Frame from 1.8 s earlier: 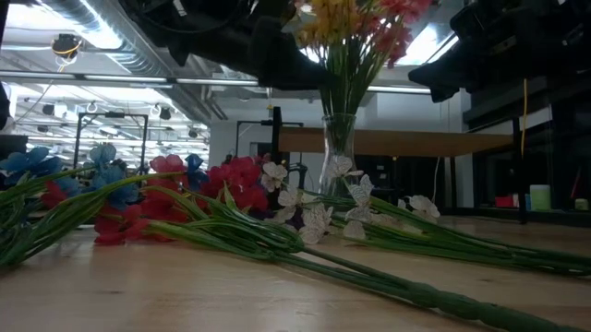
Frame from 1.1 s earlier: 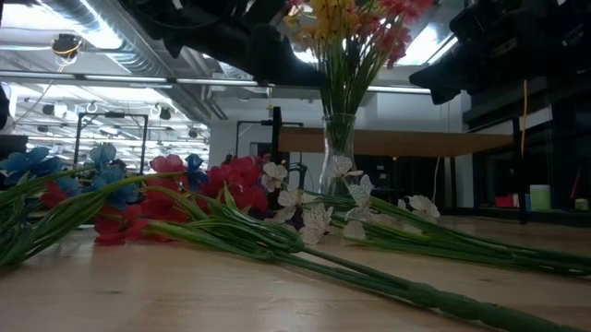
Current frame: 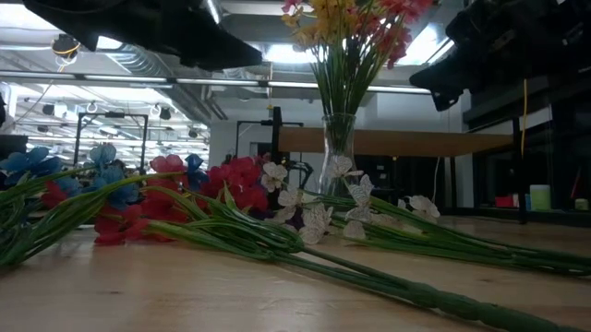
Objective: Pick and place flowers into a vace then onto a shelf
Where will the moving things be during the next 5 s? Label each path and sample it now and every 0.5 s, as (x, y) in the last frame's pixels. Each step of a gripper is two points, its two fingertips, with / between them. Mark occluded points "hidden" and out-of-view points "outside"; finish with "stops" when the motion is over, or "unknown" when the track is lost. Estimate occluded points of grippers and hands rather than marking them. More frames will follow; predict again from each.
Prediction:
robot's left gripper: (261, 60)/(261, 57) (259, 45)/(258, 43) (258, 42)/(257, 41) (257, 48)/(256, 46) (258, 49)/(257, 48) (258, 48)/(257, 47) (257, 45)/(256, 43) (256, 48)/(255, 47) (254, 56)/(252, 55) stops
robot's right gripper: (408, 84)/(408, 84) (428, 91)/(428, 91) (452, 68)/(452, 69) (463, 42)/(463, 43) (535, 30)/(534, 30) (571, 21)/(569, 22) (572, 37)/(570, 38) (585, 14)/(547, 48) (588, 44)/(546, 81) outside/(562, 200) outside/(564, 259)

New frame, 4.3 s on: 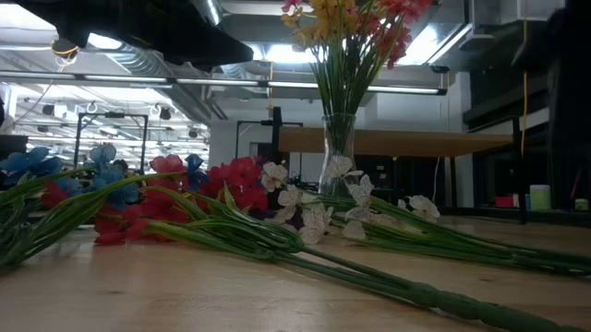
white flower bunch: (392, 223) (390, 222) (388, 222) (390, 222) (393, 223) (394, 223) (395, 223) (396, 215) (403, 182) (399, 134) (381, 92)
robot's left gripper: (253, 56)/(252, 55) (253, 57)/(252, 56) (250, 66)/(249, 65) (249, 68)/(248, 67) (249, 68)/(247, 67) (247, 72)/(246, 71) (247, 74)/(245, 73) (246, 76)/(244, 75) (245, 77)/(244, 76) (244, 70)/(242, 69) (243, 53)/(241, 52)
robot's right gripper: outside/(556, 150) outside/(567, 242) (578, 279)/(557, 266) outside/(589, 233) outside/(572, 222) outside/(579, 243) outside/(585, 275) outside outside (553, 152)/(553, 152) (487, 105)/(487, 105)

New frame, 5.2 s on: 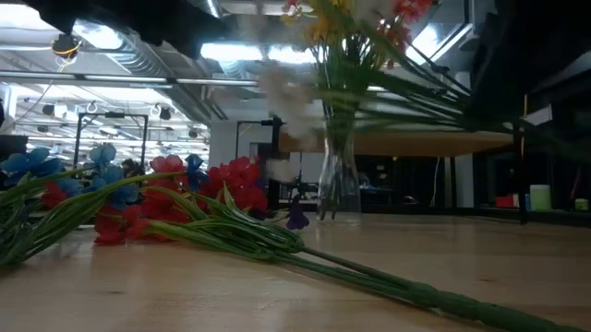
white flower bunch: (374, 83) (429, 41) (363, 23) (319, 18) (303, 23) (303, 23) (300, 19) (296, 14) stops
robot's left gripper: (231, 32)/(229, 30) (219, 12)/(216, 9) (216, 5)/(213, 1) outside outside outside outside outside outside outside outside
robot's right gripper: (474, 119)/(474, 119) (407, 23)/(407, 23) outside outside outside outside outside outside outside stops

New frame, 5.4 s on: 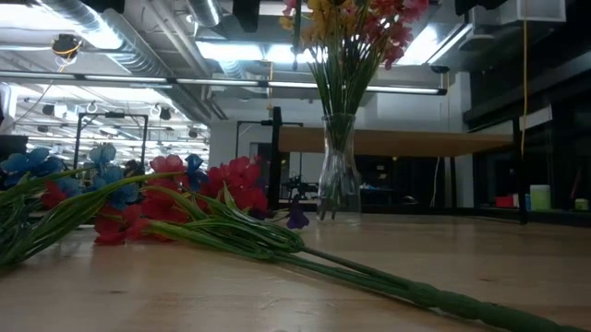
white flower bunch: (296, 17) (303, 17) (305, 17) (289, 17) (273, 18) (263, 18) (276, 15) (290, 12) (300, 10) (300, 12) (300, 15)
robot's left gripper: outside outside outside outside outside outside (305, 11)/(305, 11) (306, 11)/(306, 11) (306, 9)/(306, 8) (315, 14)/(316, 14) (318, 31)/(319, 31)
robot's right gripper: outside outside outside outside outside outside (383, 20)/(383, 20) (383, 28)/(383, 28) (384, 29)/(383, 29) (385, 33)/(384, 33) (385, 34)/(385, 34)

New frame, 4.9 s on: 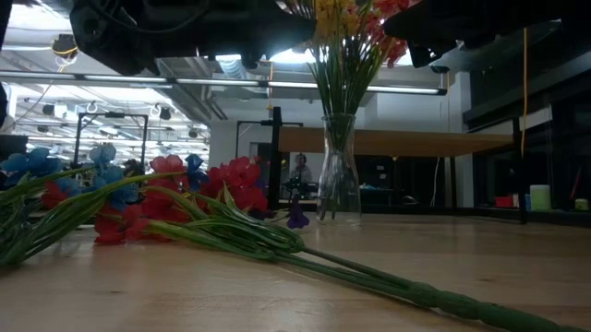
white flower bunch: (300, 14) (299, 22) (298, 29) (297, 38) (296, 47) (299, 50) (300, 50) (297, 53) (298, 59) (296, 61) (290, 61)
clear glass vase: (339, 172) (336, 172) (333, 172) (326, 172) (319, 172) (319, 172) (318, 172) (314, 172) stops
yellow flower bunch: (332, 65) (330, 65) (327, 66) (321, 67) (315, 68) (317, 68) (317, 68) (311, 67) (314, 68) (316, 68) (310, 69)
pink flower bunch: (364, 59) (361, 59) (358, 59) (351, 59) (344, 59) (345, 59) (345, 59) (341, 60) stops
robot's left gripper: (318, 29)/(319, 29) (318, 37)/(318, 37) (318, 57)/(319, 57) (320, 76)/(320, 76) (316, 96)/(316, 96) (313, 96)/(319, 95) (311, 88)/(319, 86) (309, 109)/(311, 108) (310, 102)/(314, 102) (307, 104)/(314, 104) (297, 94)/(304, 94)
robot's right gripper: (385, 34)/(385, 34) (385, 34)/(385, 34) (385, 34)/(385, 34) (385, 34)/(385, 34) (385, 33)/(385, 34) (385, 34)/(385, 34) (388, 43)/(388, 43) (388, 42)/(387, 43) (388, 42)/(387, 43) (389, 45)/(388, 45) (390, 50)/(390, 50)

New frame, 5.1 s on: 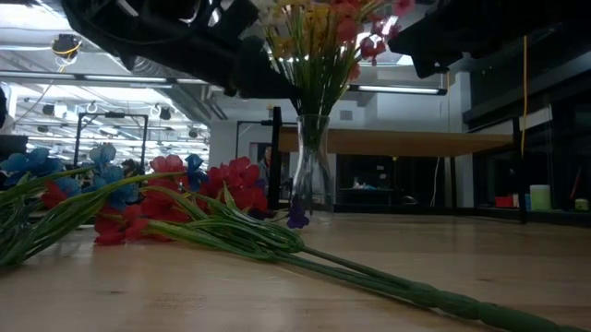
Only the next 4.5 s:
robot's left gripper: (294, 95)/(300, 95) (277, 100)/(283, 101) (243, 81)/(244, 80) (201, 106)/(200, 105) (169, 134)/(168, 131) (131, 157)/(128, 152) (103, 199)/(98, 199) (106, 204)/(100, 203) (100, 230)/(94, 234) (96, 230)/(96, 231)
robot's right gripper: (390, 50)/(390, 50) (390, 50)/(390, 51) (393, 57)/(393, 57) (393, 58)/(393, 58) (393, 58)/(393, 58) (375, 70)/(375, 70) (361, 84)/(361, 84) stops

